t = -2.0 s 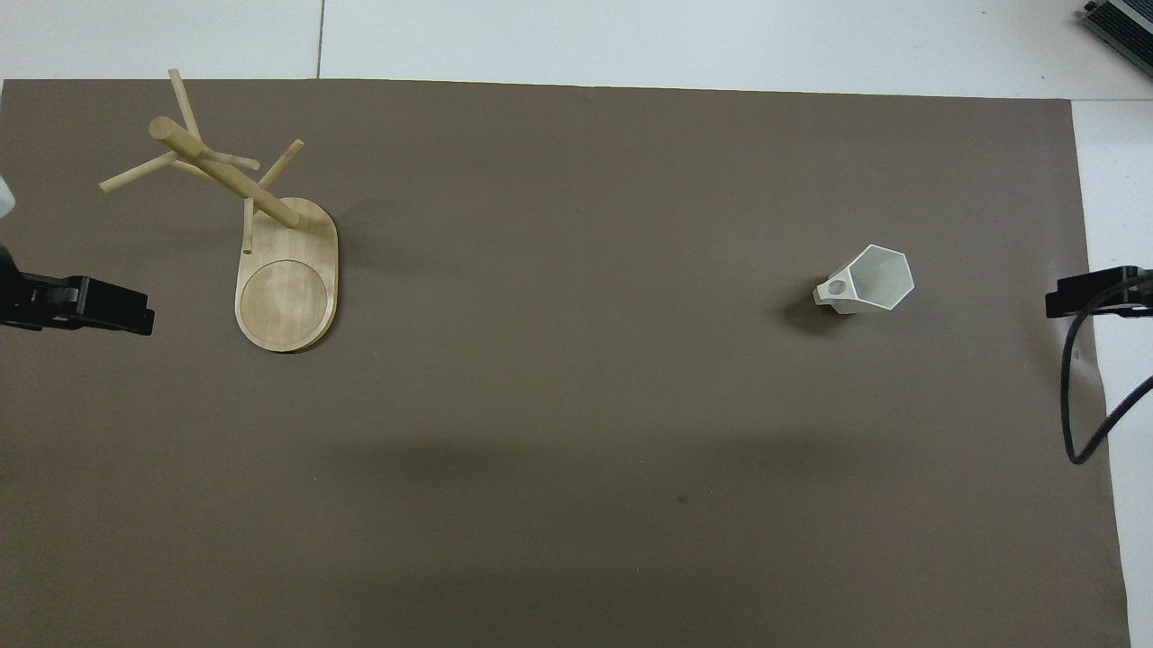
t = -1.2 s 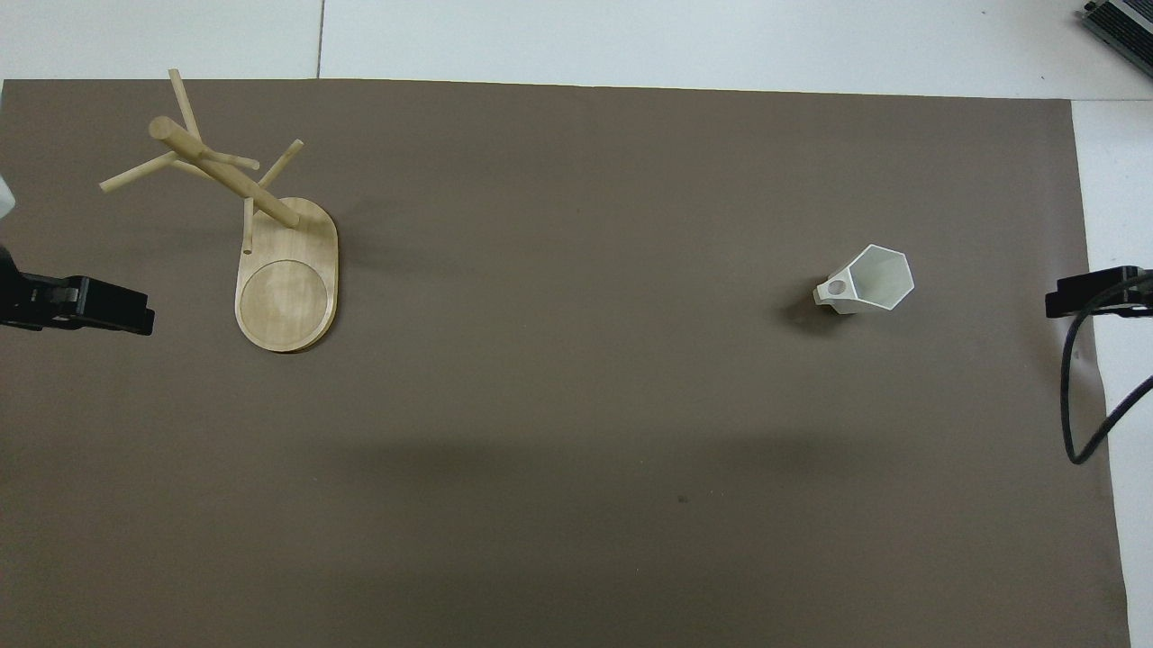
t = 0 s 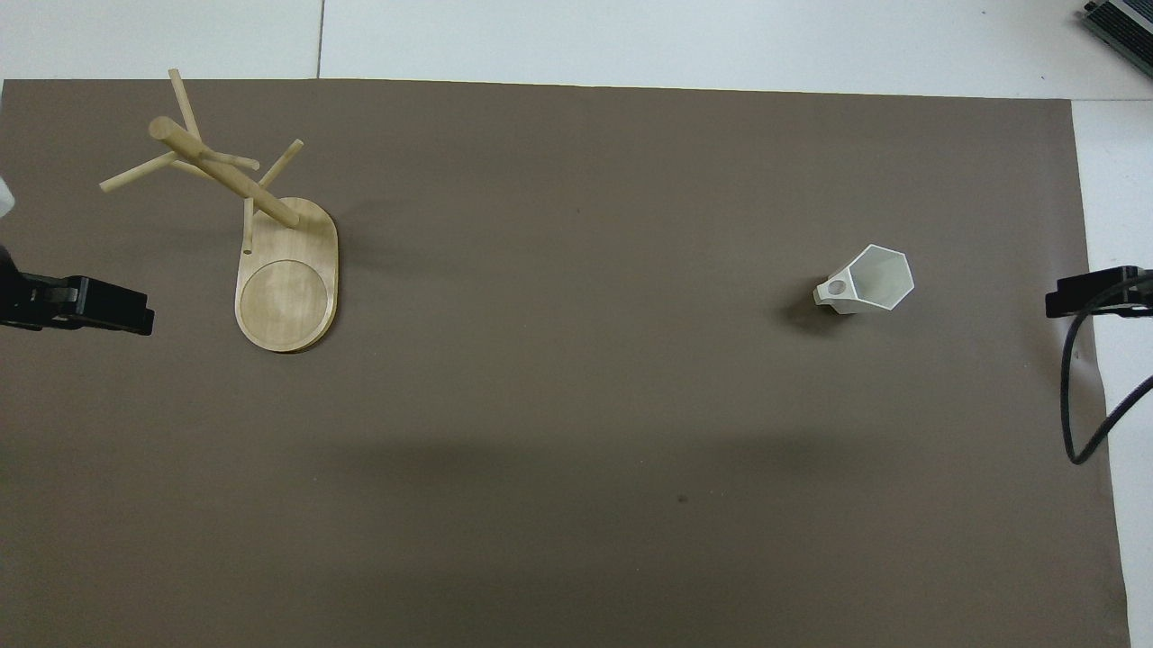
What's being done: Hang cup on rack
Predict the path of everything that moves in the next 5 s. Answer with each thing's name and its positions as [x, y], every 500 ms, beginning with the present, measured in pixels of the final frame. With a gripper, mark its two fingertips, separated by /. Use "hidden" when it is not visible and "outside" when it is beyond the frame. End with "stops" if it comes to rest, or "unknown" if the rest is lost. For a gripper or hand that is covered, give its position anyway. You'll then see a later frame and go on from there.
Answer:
robot's right gripper: outside/[1054, 305] outside/[1054, 305] outside/[1054, 305] outside/[1054, 305] [1092, 331]/[994, 336] [1040, 278]/[952, 292] [1002, 264]/[927, 270] [970, 258]/[901, 263] [944, 267]/[879, 269] [926, 271]/[881, 273] [899, 276]/[889, 276]

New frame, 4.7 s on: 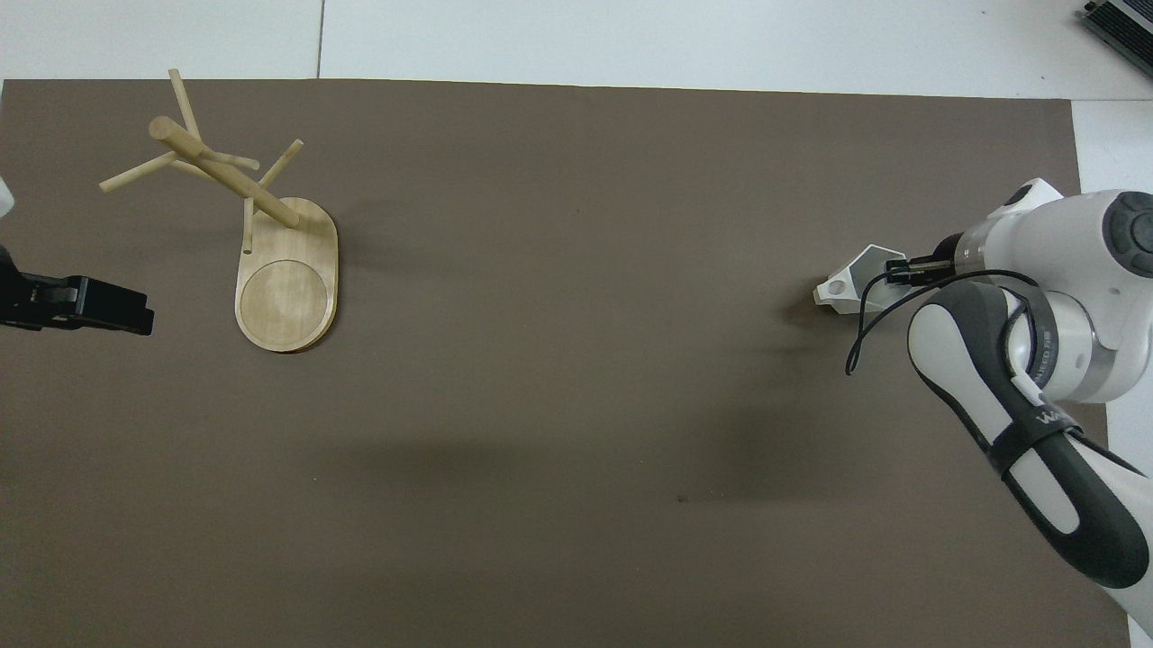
white hexagonal cup: [867, 281] [876, 275] [870, 261] [768, 219] [611, 236] [521, 238] [462, 238] [405, 235] [409, 233] [408, 232] [404, 225]
robot's left gripper: [139, 320]/[34, 317] [139, 320]/[34, 317] [139, 321]/[34, 318] [141, 332]/[37, 329] [149, 329]/[51, 310] [176, 343]/[110, 282] [222, 375]/[187, 291] [368, 363]/[333, 273] [327, 337]/[294, 241] [336, 303]/[306, 210] [349, 318]/[325, 223]
robot's right gripper: [912, 274]/[885, 275] [894, 277]/[891, 277] [918, 252]/[915, 252] [797, 219]/[794, 219] [643, 252]/[640, 251] [561, 250]/[558, 249] [503, 249]/[501, 248] [456, 253]/[453, 251] stops

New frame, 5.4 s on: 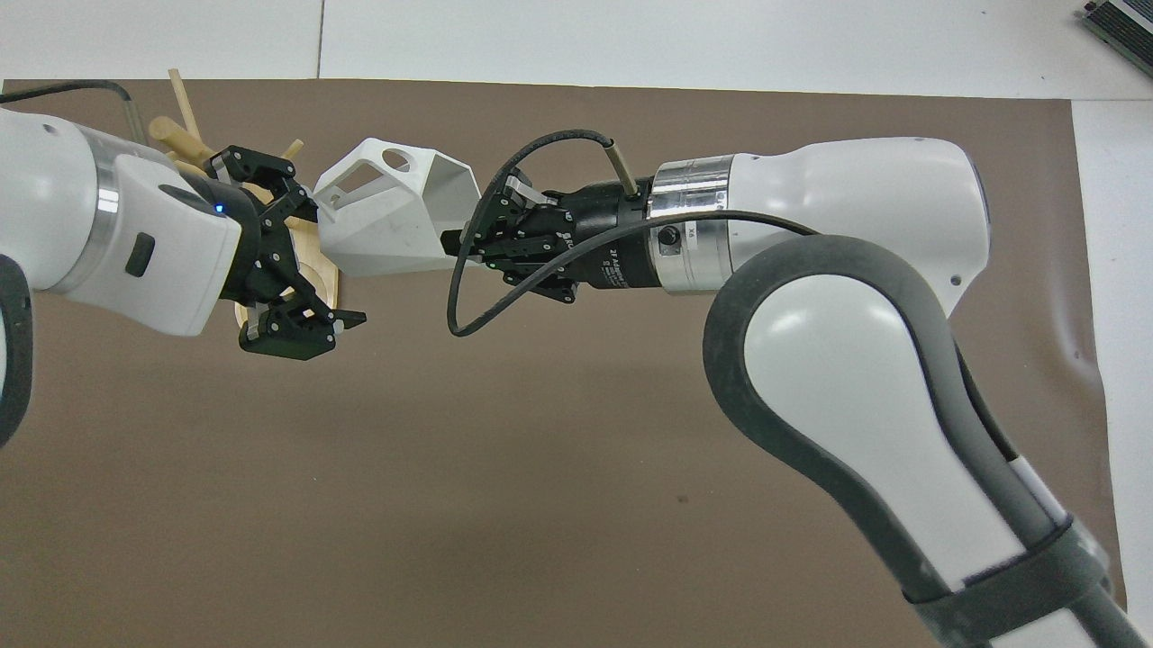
white hexagonal cup: [398, 211] [405, 228] [412, 241] [414, 243] [416, 243] [418, 243] [418, 243] [411, 235] [383, 228] [342, 216] [310, 195]
robot's left gripper: [353, 314]/[328, 217] [357, 287]/[326, 187] [364, 289]/[333, 193] [381, 304]/[354, 212] [393, 310]/[366, 217] [397, 302]/[376, 227] [394, 299]/[376, 229] [385, 292]/[368, 226] [354, 289]/[332, 227] [330, 285]/[291, 241] [319, 259]/[270, 232]
robot's right gripper: [444, 250]/[441, 247] [455, 254]/[452, 252] [463, 258]/[460, 256] [463, 259]/[460, 258] [465, 258]/[462, 257] [467, 259]/[464, 257] [467, 260]/[461, 258] [493, 272]/[437, 249] [537, 261]/[464, 245] [618, 225]/[543, 224] [764, 188]/[693, 191]

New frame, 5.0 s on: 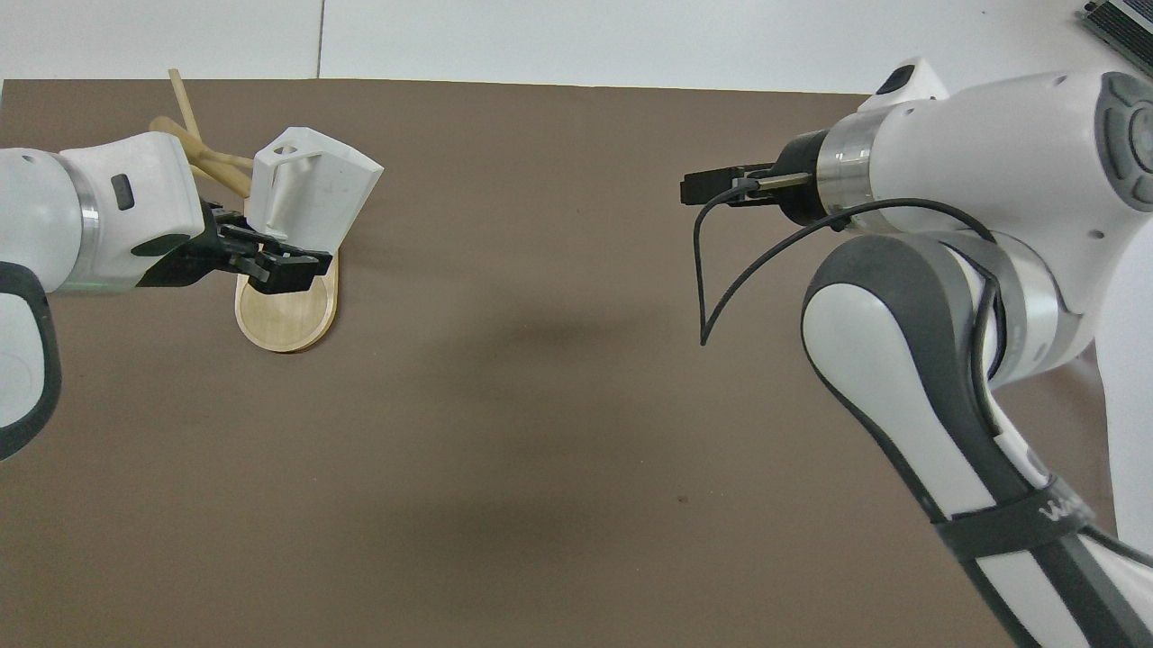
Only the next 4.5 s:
white hexagonal cup: [312, 194] [318, 205] [328, 204] [319, 199] [305, 200] [301, 202] [300, 203] [286, 190] [268, 184] [256, 188]
robot's left gripper: [321, 259]/[272, 231] [329, 266]/[278, 250] [354, 252]/[302, 245] [343, 247]/[292, 242] [326, 246]/[276, 244] [333, 253]/[283, 252] [329, 251]/[280, 252] [318, 236]/[271, 241] [304, 231]/[259, 241] [290, 236]/[247, 247]
robot's right gripper: [753, 188]/[681, 191] [907, 195]/[828, 206] [997, 224]/[911, 234] [1031, 232]/[938, 238] [1093, 232]/[991, 228] [1110, 234]/[1015, 223] [1111, 233]/[1018, 224] [1108, 235]/[1016, 226] [1105, 250]/[1012, 242] [1099, 255]/[1007, 247]

